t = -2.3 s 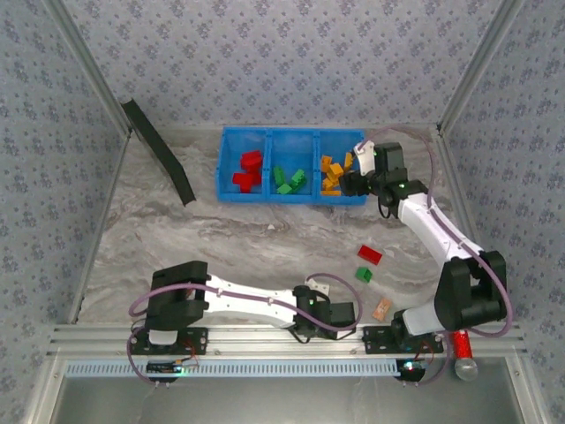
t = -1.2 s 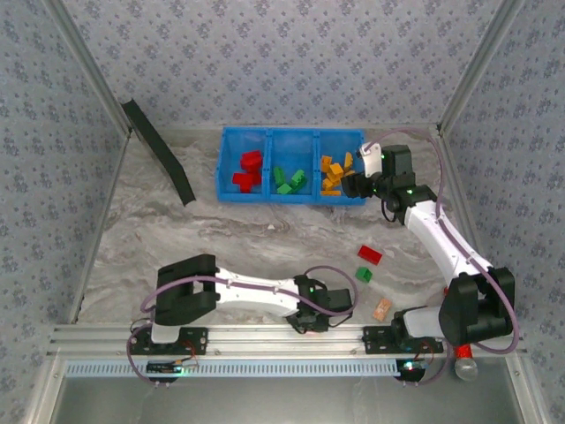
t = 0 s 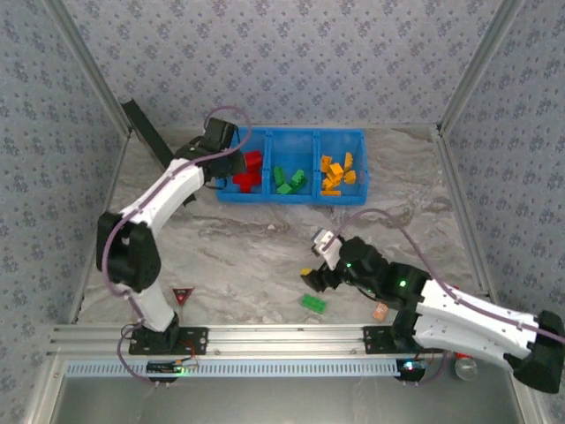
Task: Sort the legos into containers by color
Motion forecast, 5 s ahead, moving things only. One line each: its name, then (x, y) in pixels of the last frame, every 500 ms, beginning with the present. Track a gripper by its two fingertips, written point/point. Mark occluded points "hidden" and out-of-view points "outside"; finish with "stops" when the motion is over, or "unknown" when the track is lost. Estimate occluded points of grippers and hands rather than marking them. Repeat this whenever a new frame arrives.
robot's left gripper: (229, 166)/(238, 164) (237, 160)/(245, 158) (241, 164)/(253, 160) (241, 151)/(257, 145) (225, 117)/(246, 112) (198, 145)/(222, 139) (190, 156)/(217, 153) (181, 163)/(212, 163) (178, 163)/(211, 165) (183, 167)/(215, 169) (184, 166)/(215, 169)
robot's right gripper: (304, 268)/(322, 246) (300, 287)/(318, 267) (303, 292)/(323, 273) (306, 303)/(325, 283) (306, 312)/(324, 292) (306, 310)/(320, 295) (307, 294)/(314, 288) (291, 187)/(298, 182) (284, 164)/(291, 159) (282, 163)/(289, 158) (281, 159)/(294, 151)

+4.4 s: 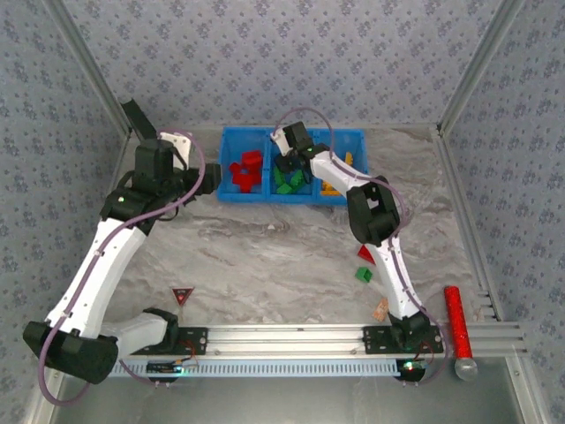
long red lego brick: (370, 254) (370, 254) (370, 254) (370, 255) (370, 255) (371, 255) hidden hidden hidden (242, 178) (240, 179)
robot's right gripper: (282, 161)/(289, 157) (280, 162)/(294, 154) (305, 156)/(326, 147) (348, 240)/(376, 240) (356, 251)/(384, 254) (359, 255)/(385, 258) (357, 249)/(377, 251) (318, 165)/(339, 160) (256, 147)/(272, 136) (239, 165)/(249, 149) (241, 168)/(252, 148)

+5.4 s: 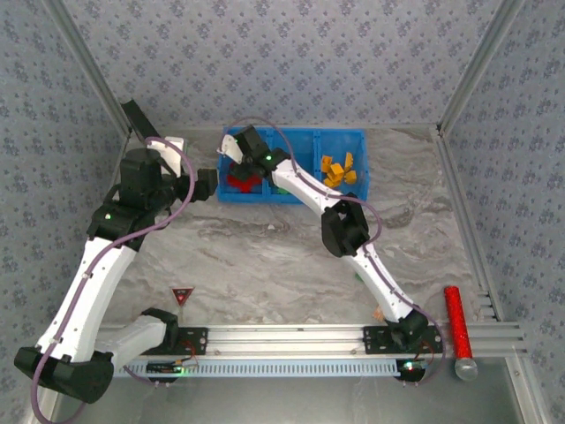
robot's right gripper: (236, 168)/(249, 147) (285, 161)/(310, 145) (354, 258)/(381, 268) (353, 271)/(373, 287) (356, 268)/(374, 283) (358, 272)/(373, 281) (357, 273)/(369, 277) (324, 185)/(336, 183) (289, 156)/(301, 149) (290, 161)/(300, 153) (289, 157)/(302, 146)

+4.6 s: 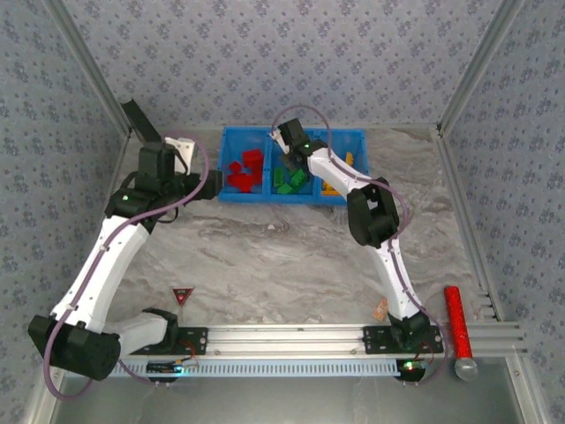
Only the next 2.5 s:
robot's left gripper: (182, 172)/(216, 176) (182, 172)/(215, 175) (173, 168)/(208, 169) (169, 203)/(202, 200) (150, 224)/(182, 218) (156, 210)/(186, 206)
robot's right gripper: (290, 159)/(301, 150) (289, 157)/(302, 147) (324, 154)/(356, 142) (382, 226)/(417, 230) (392, 217)/(423, 224) (378, 202)/(408, 204)

